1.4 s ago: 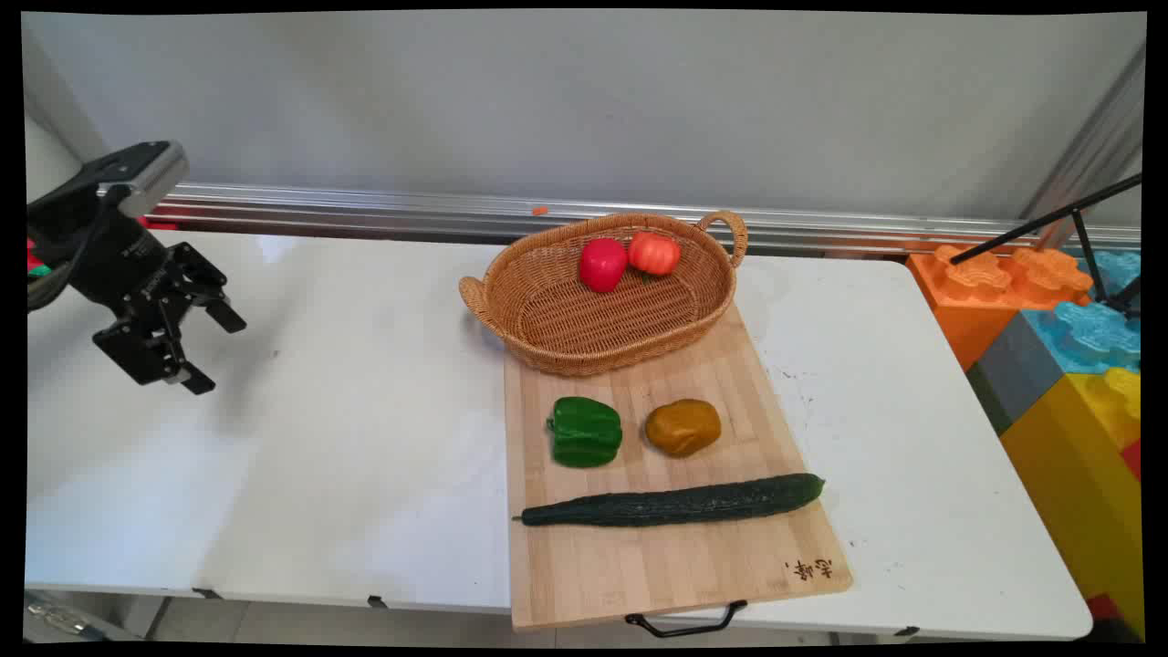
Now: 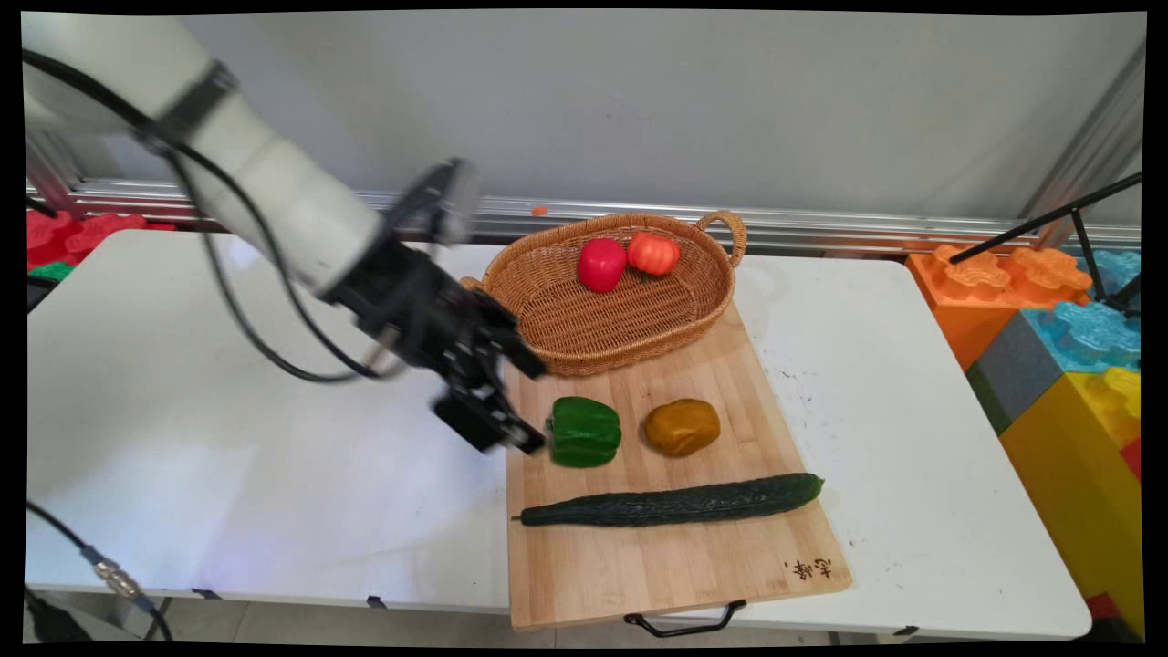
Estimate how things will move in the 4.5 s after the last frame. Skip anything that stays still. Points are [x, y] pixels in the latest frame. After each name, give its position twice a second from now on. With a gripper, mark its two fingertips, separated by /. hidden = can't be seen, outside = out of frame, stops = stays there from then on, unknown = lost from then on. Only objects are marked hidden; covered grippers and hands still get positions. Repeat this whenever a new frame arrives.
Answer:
dark green cucumber: [672, 504] [672, 504] [672, 504] [672, 504] [673, 505] [681, 495] [708, 446] [703, 331] [665, 275] [635, 270]
black robot gripper: [535, 447]/[540, 370] [607, 507]/[603, 427] [652, 535]/[639, 456] [671, 544]/[654, 468] [679, 527]/[666, 491] [688, 517]/[675, 480] [713, 468]/[702, 431] [708, 350]/[697, 317] [666, 292]/[658, 262] [632, 285]/[626, 259]

